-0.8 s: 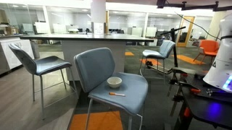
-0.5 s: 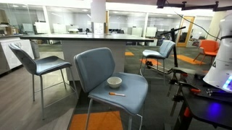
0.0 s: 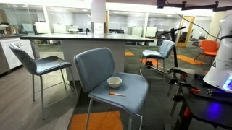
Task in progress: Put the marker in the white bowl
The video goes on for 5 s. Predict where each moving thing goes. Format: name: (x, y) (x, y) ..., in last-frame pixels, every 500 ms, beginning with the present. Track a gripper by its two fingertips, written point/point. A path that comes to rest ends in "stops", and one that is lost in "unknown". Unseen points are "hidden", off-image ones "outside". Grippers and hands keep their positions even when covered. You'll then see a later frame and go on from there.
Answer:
gripper: (160, 8)/(159, 5) (150, 18)/(146, 16) (139, 44)/(137, 45) (129, 64)/(128, 68) (122, 76)/(121, 80) (118, 83)/(116, 88) (117, 88)/(115, 92) (115, 90)/(115, 94) (116, 93)/(115, 96) (115, 94)/(115, 95) (114, 92)/(114, 92)

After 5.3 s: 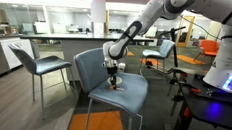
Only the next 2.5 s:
orange-capped marker: (117, 88) (118, 79) (118, 75) (115, 82) stops
gripper: (115, 89)/(115, 89) (117, 79)/(117, 79) (117, 75)/(116, 75) (115, 73)/(113, 75) (120, 72)/(117, 75) (125, 64)/(120, 67)

